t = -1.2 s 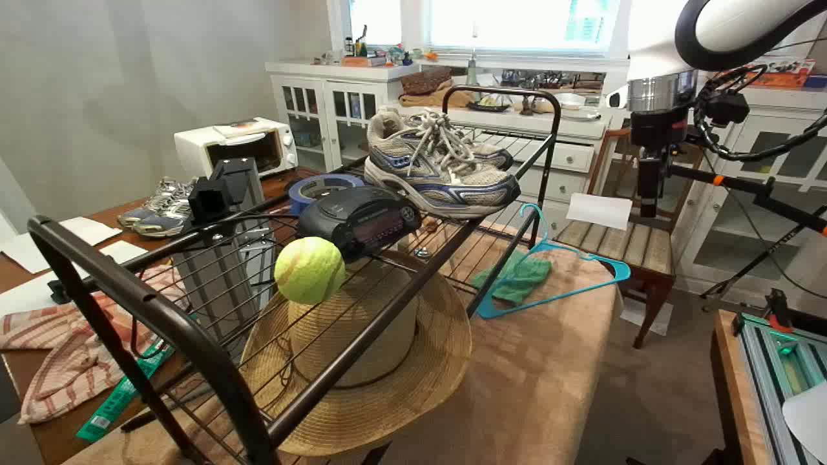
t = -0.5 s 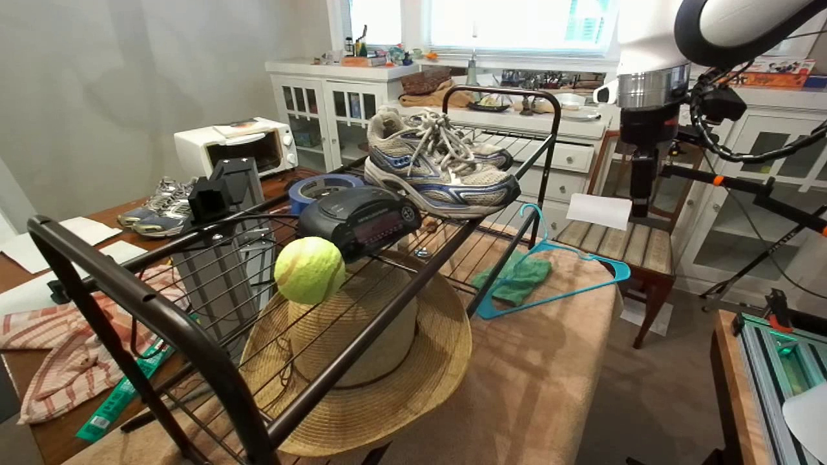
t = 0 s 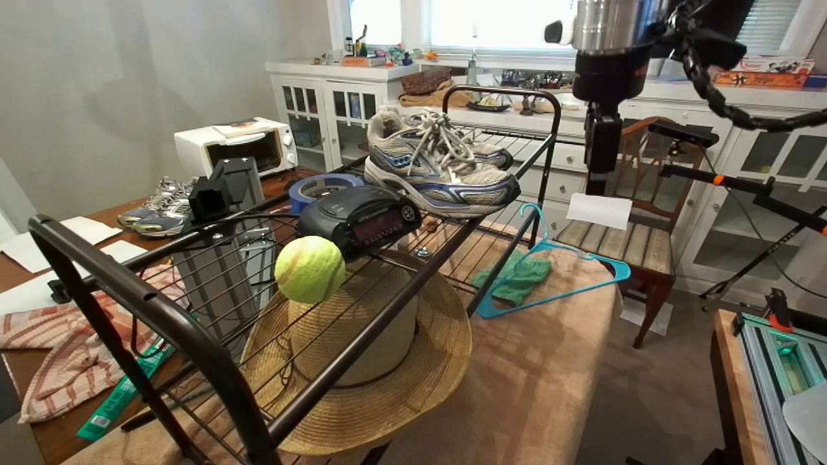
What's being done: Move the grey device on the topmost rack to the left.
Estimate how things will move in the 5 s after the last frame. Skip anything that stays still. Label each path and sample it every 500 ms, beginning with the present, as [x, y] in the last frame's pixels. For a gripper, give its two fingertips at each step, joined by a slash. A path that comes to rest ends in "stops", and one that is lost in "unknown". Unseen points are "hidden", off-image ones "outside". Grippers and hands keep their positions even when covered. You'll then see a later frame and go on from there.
gripper: [592, 164]/[595, 193] [556, 122]/[545, 140] [522, 117]/[483, 131] [507, 115]/[466, 125] [462, 141]/[436, 150] [383, 163]/[382, 163] [371, 179]/[371, 179] [370, 193]/[370, 193] [370, 200]/[370, 200] [367, 206]/[367, 207] [367, 195]/[366, 195]

